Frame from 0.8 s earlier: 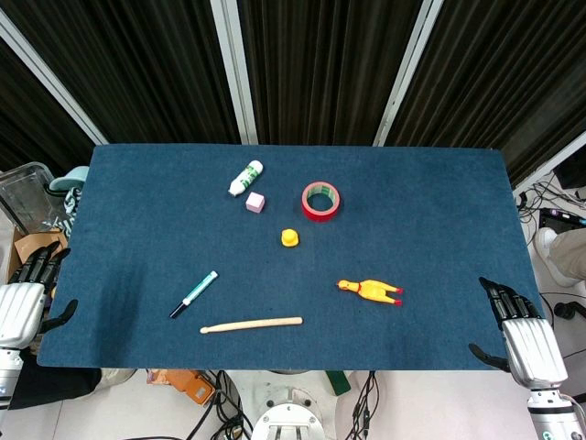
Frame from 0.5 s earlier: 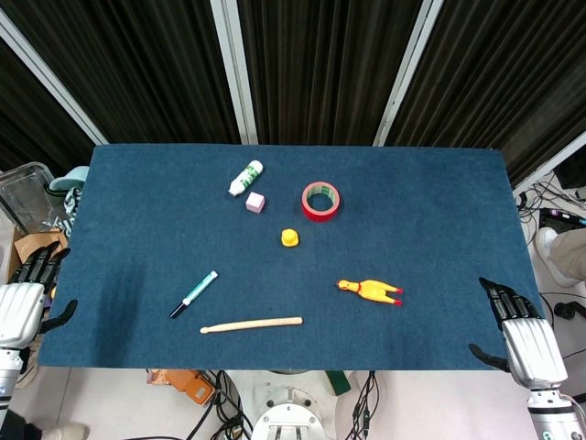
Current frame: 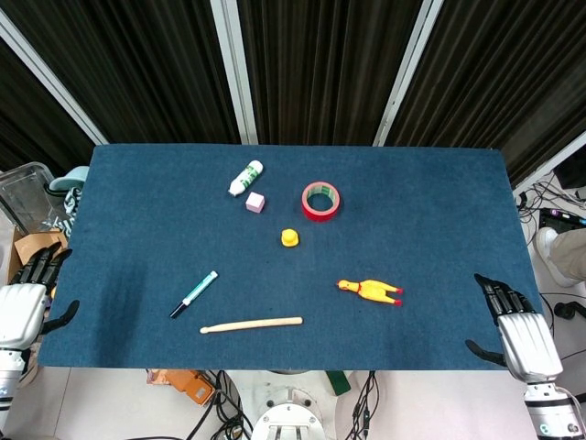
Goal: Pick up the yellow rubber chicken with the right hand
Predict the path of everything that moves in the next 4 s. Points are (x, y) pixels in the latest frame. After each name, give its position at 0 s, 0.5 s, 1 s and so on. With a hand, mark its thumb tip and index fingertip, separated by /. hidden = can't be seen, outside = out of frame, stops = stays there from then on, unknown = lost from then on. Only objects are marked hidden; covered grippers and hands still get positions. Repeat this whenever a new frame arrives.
yellow rubber chicken: (371, 291) (371, 291) (371, 291) (371, 291) (371, 291) (371, 291) (370, 290) (372, 286) (382, 276)
right robot hand: (467, 342)/(475, 275) (431, 325)/(428, 266) (400, 313)/(392, 267) (384, 310)/(374, 272) (377, 308)/(368, 274) (368, 306)/(361, 275) (363, 300)/(359, 276) (363, 290)/(362, 275) (372, 274)/(375, 262)

